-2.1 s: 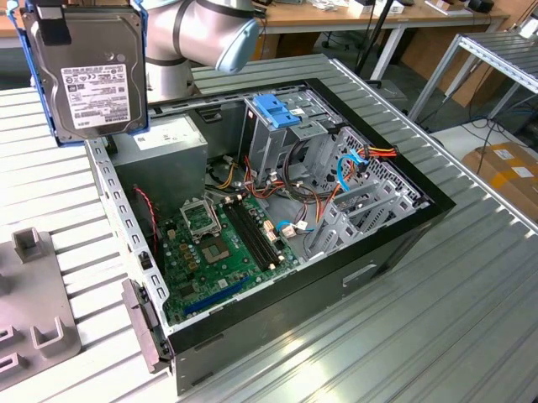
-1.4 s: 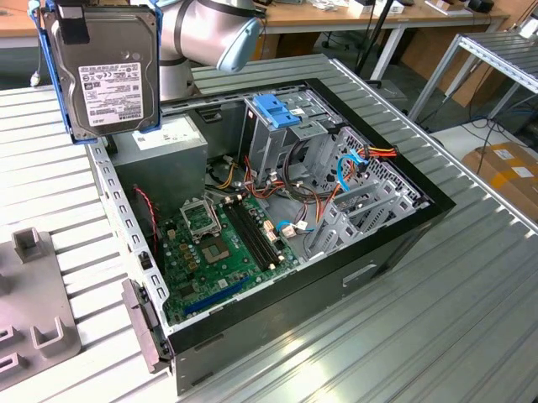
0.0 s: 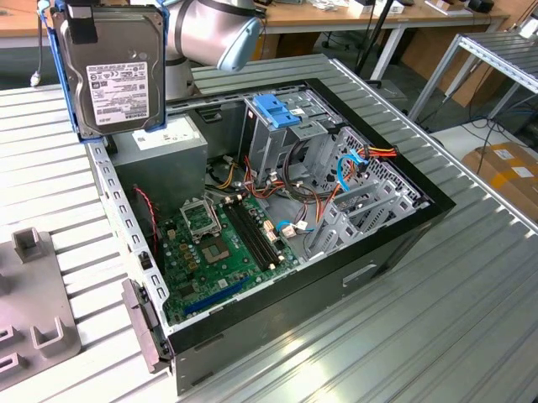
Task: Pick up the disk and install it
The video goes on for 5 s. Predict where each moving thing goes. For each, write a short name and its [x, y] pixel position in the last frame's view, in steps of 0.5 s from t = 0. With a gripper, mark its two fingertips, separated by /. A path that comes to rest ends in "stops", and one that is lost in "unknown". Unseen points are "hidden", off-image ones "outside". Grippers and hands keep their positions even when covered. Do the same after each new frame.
hard disk in blue caddy: [111, 71] [130, 70] [147, 68] [165, 65] [185, 63] [205, 61] [225, 59] [237, 58] [246, 57] [252, 55] [253, 54]
gripper: [79, 32]/[86, 45] [100, 30]/[108, 43] [118, 29]/[127, 42] [139, 27]/[148, 40] [159, 26]/[168, 38] [181, 24]/[191, 36] [204, 23]/[215, 34] [218, 22]/[228, 33] [228, 21]/[238, 32] [232, 21]/[243, 31] [233, 20]/[243, 31]

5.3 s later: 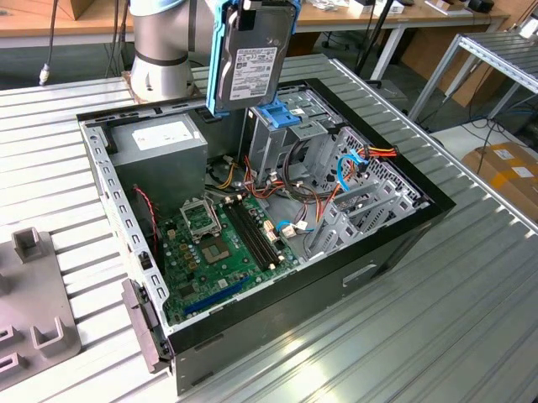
hard disk in blue caddy: [253, 54] [253, 53] [254, 51] [258, 50] [267, 49] [282, 48] [292, 47] [298, 46] [301, 47] [307, 51] [313, 56]
gripper: [233, 19]/[243, 30] [233, 18]/[244, 28] [233, 16]/[244, 26] [236, 15]/[247, 26] [249, 14]/[260, 25] [270, 13]/[281, 23] [281, 13]/[293, 22] [284, 13]/[296, 22] [288, 13]/[299, 22] [291, 15]/[303, 25] [297, 20]/[309, 30]

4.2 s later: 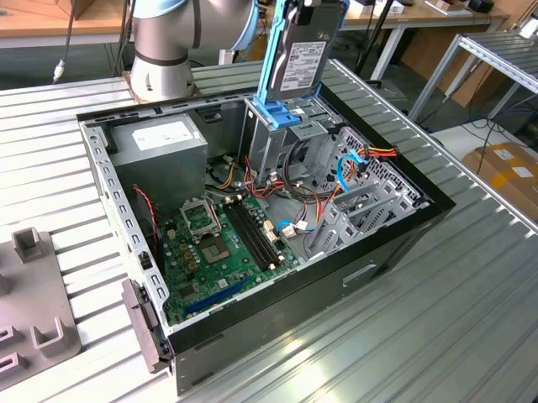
hard disk in blue caddy: [303, 47] [309, 53] [316, 59] [323, 66] [334, 75] [346, 86] [348, 86] [350, 87] [352, 87] [356, 88] [363, 94]
gripper: [289, 13]/[300, 23] [294, 17]/[305, 27] [301, 23]/[314, 34] [311, 31]/[324, 42] [320, 38]/[333, 50] [333, 49]/[347, 61] [336, 51]/[350, 63] [338, 51]/[353, 64] [340, 52]/[355, 65] [345, 52]/[360, 64] [353, 58]/[369, 71]

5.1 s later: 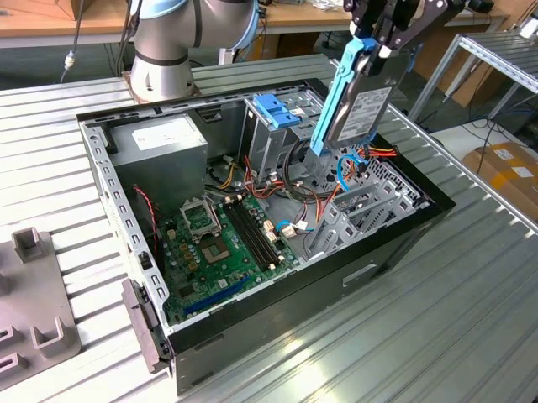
hard disk in blue caddy: [364, 96] [375, 106] [386, 117] [396, 129] [397, 132] [397, 133] [396, 134] [394, 138] [392, 143] [392, 146] [391, 147]
gripper: [355, 60]/[371, 73] [365, 67]/[382, 81] [386, 84]/[403, 99] [397, 93]/[416, 109] [397, 94]/[415, 110] [397, 94]/[415, 110] [396, 97]/[414, 112] [394, 99]/[412, 115] [391, 106]/[408, 121] stops

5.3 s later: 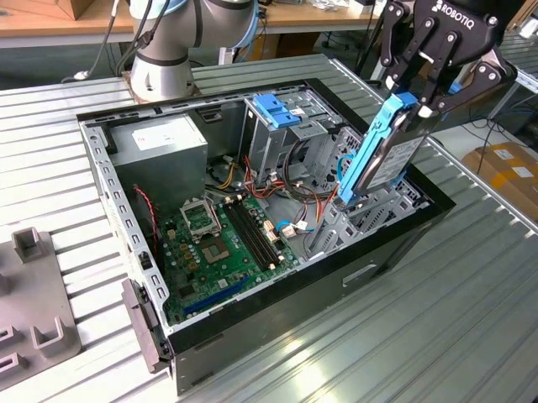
hard disk in blue caddy: [391, 148] [389, 151] [388, 154] [387, 156] [387, 157] [386, 158] [385, 159] [385, 160] [383, 163] [382, 165] [377, 174]
gripper: [390, 112]/[407, 127] [387, 118]/[403, 133] [387, 120]/[403, 135] [386, 122]/[402, 137] [386, 122]/[403, 137] [386, 123]/[402, 138] [385, 125]/[401, 140] [385, 125]/[401, 140] [383, 127]/[399, 142] [381, 132]/[396, 147] [376, 140]/[391, 155]

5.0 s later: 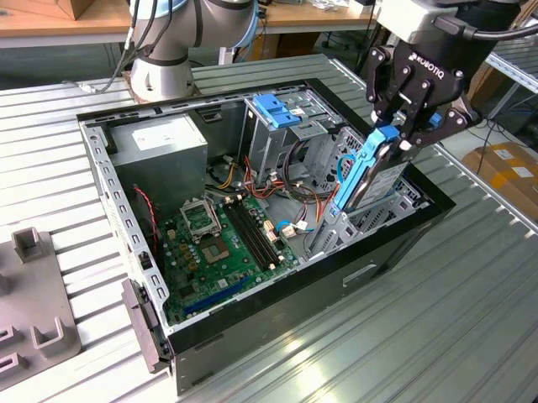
hard disk in blue caddy: [377, 174] [372, 182] [368, 190] [361, 200] [355, 211] [348, 222] stops
gripper: [376, 140]/[391, 155] [371, 150]/[385, 165] [366, 160]/[379, 174] [362, 166]/[376, 180] [362, 166]/[376, 180] [358, 160]/[382, 185] [362, 158]/[388, 185] [362, 165]/[385, 192] stops

